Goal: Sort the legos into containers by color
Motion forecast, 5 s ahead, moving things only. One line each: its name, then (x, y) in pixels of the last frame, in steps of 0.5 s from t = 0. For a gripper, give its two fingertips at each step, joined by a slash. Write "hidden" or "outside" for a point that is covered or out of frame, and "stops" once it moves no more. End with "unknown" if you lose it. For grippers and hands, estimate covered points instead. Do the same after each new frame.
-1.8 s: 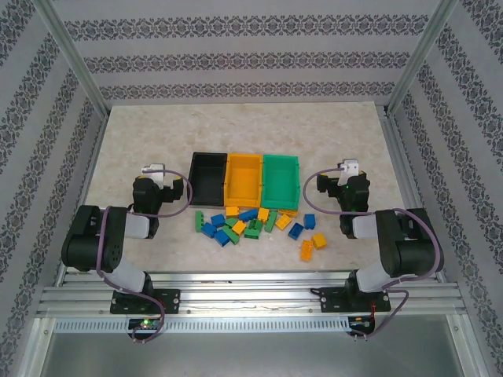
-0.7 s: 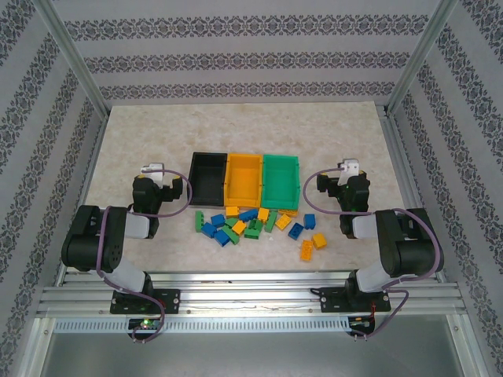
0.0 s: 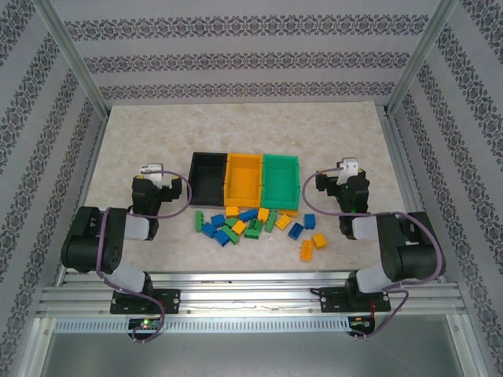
black bin: (207, 179) (207, 179) (208, 177) (211, 168) (214, 158) (214, 155) stops
yellow bin: (243, 180) (243, 180) (243, 178) (246, 168) (249, 158) (250, 156) stops
green bin: (281, 182) (281, 182) (281, 180) (283, 169) (284, 158) stops
long yellow brick: (288, 211) (288, 211) (289, 211) (289, 210) (290, 209) (290, 209) (290, 209) (290, 209) hidden hidden (278, 154)
robot's left gripper: (147, 175)/(174, 176) (145, 162)/(173, 160) (172, 194)/(193, 186) (192, 194)/(205, 187) (200, 175)/(211, 168) (193, 167)/(212, 158) (175, 177)/(194, 169) (173, 186)/(192, 180) (176, 181)/(194, 176) stops
robot's right gripper: (323, 170)/(350, 169) (331, 156)/(358, 160) (292, 192)/(315, 194) (288, 185)/(301, 187) (290, 153)/(297, 155) (290, 148)/(303, 151) (289, 193)/(305, 193) (280, 213)/(300, 211) (282, 209)/(298, 208) (283, 159)/(302, 159) (287, 179)/(307, 178)

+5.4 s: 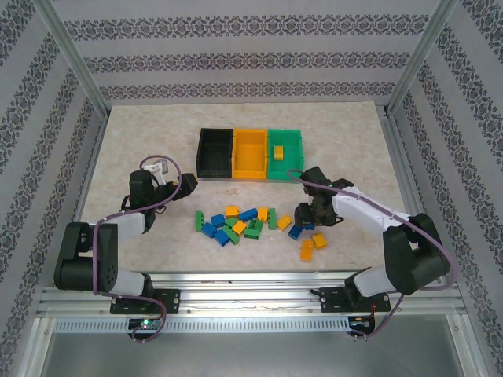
blue brick: (310, 221) (310, 221) hidden hidden hidden (255, 151) (255, 151) (255, 151) hidden (255, 151) (255, 151)
blue brick: (296, 231) (291, 234) (292, 241) stops
long green brick: (199, 221) (199, 221) (199, 221) (199, 221) (199, 221) (199, 221) (198, 219) (202, 198) hidden (214, 155) (214, 155)
robot's left gripper: (177, 183)/(195, 177) (177, 183)/(195, 177) (177, 183)/(195, 177) (176, 183)/(194, 177) (174, 184)/(193, 178) (160, 192)/(177, 180) (156, 194)/(171, 180) stops
robot's right gripper: (301, 221)/(319, 221) (304, 224)/(313, 225) (281, 192)/(288, 192) (243, 158)/(257, 156) (241, 185)/(256, 182) (200, 213)/(214, 207) (193, 220)/(204, 215) (196, 199)/(202, 197) (203, 141)/(219, 138) (223, 189)/(239, 183) (241, 209)/(257, 203)

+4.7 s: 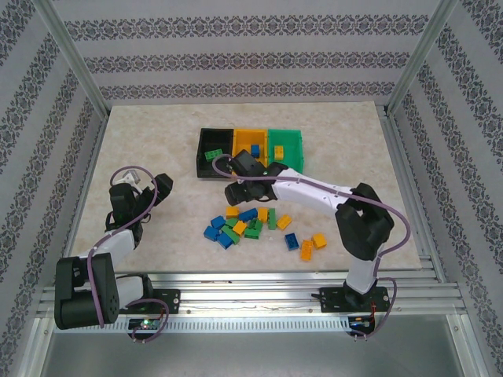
long blue brick: (248, 214) hidden hidden hidden hidden hidden (250, 148) (249, 139) (250, 149) (251, 158) (251, 160)
robot's left gripper: (152, 191)/(167, 177) (155, 192)/(170, 179) (158, 193)/(173, 180) (159, 193)/(173, 180) (159, 193)/(173, 180) (159, 192)/(173, 180) (160, 192)/(174, 180) (162, 190)/(178, 178) (176, 188)/(193, 178) (189, 191)/(208, 183) (195, 190)/(216, 187)
robot's right gripper: (232, 196)/(248, 190) (241, 215)/(255, 206) (246, 219)/(255, 205) (243, 220)/(251, 207) (247, 220)/(253, 212) (244, 199)/(247, 196) (247, 147)/(252, 145) (242, 141)/(255, 140) (254, 171)/(267, 169) (274, 196)/(287, 195) (271, 203)/(281, 203)

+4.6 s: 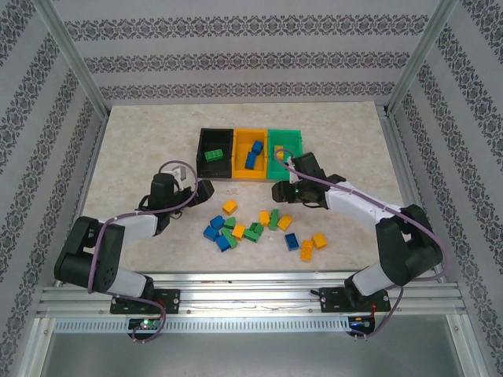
long green brick: (273, 219) (273, 219) (273, 219) (273, 219) (272, 218) (270, 214) hidden (211, 148) (214, 146) stops
robot's left gripper: (192, 193)/(211, 186) (194, 191)/(216, 188) (193, 195)/(216, 193) (194, 195)/(217, 195) (193, 196)/(216, 196) (189, 195)/(212, 194) (177, 193)/(201, 190) (176, 193)/(200, 190) (184, 199)/(206, 197) (200, 193)/(220, 194) (220, 198)/(236, 203)
robot's right gripper: (275, 193)/(288, 193) (269, 209)/(280, 209) (264, 210)/(272, 209) (268, 217)/(277, 215) (266, 219)/(273, 218) (267, 214)/(270, 213) (239, 169)/(243, 169) (211, 153)/(221, 152) (247, 175)/(257, 174) (285, 185)/(295, 185) (292, 186)/(302, 187)

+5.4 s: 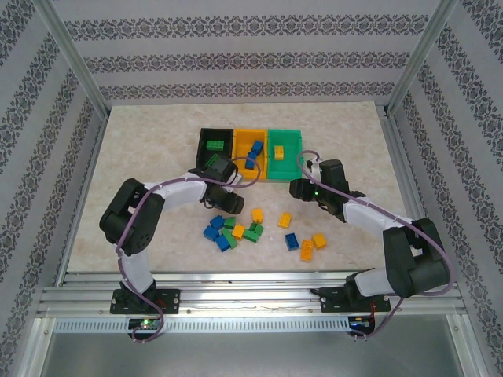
robot's left gripper: (225, 203)/(238, 208) (229, 204)/(236, 207) (258, 164)/(266, 166) (277, 143)/(291, 147) (248, 171)/(264, 176) (214, 205)/(230, 210) (208, 214)/(224, 220) (206, 219)/(220, 225) (213, 213)/(220, 216) (240, 160)/(248, 162) (240, 159)/(258, 166)

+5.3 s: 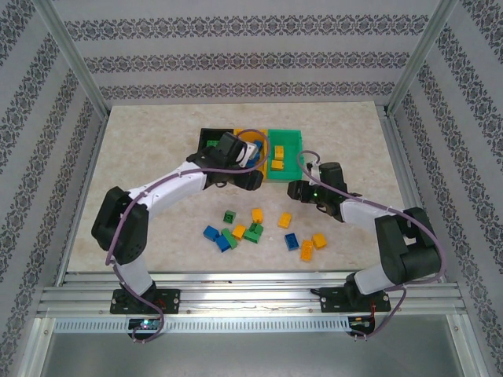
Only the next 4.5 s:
blue brick: (292, 241) (292, 241) (292, 241) hidden hidden hidden hidden hidden hidden (255, 155)
robot's left gripper: (241, 173)/(258, 180) (255, 196)/(270, 204) (275, 226)/(287, 241) (281, 230)/(291, 247) (288, 231)/(296, 246) (282, 232)/(289, 243) (257, 172)/(267, 177) (247, 146)/(263, 151) (255, 177)/(270, 186) (254, 200)/(268, 209)

